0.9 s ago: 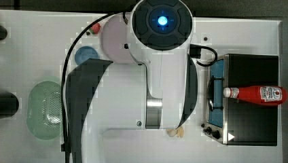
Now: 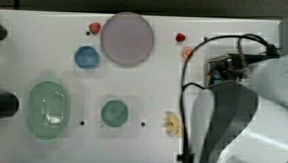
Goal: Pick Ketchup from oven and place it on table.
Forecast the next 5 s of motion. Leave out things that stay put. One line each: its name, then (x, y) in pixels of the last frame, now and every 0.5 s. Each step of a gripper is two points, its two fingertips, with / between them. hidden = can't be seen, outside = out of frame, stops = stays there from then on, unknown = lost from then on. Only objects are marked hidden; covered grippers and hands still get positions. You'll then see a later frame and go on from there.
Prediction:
red ketchup bottle: hidden (257, 95) (257, 95) (256, 95) (254, 94) (250, 94) (203, 78) hidden hidden hidden hidden
gripper: (224, 101)/(213, 72) (247, 102)/(242, 75) (280, 108)/(279, 82) (274, 113)/(276, 89) (264, 102)/(265, 84) (265, 102)/(265, 83) (240, 69)/(235, 48) (149, 69)/(137, 54) (164, 79)/(154, 66) (162, 95)/(153, 84) (158, 91)/(146, 76)

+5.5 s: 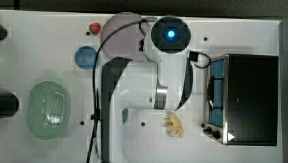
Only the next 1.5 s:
gripper: (163, 67)/(148, 47) (175, 57)/(157, 29) (172, 61)/(154, 35) (169, 59)/(152, 34)

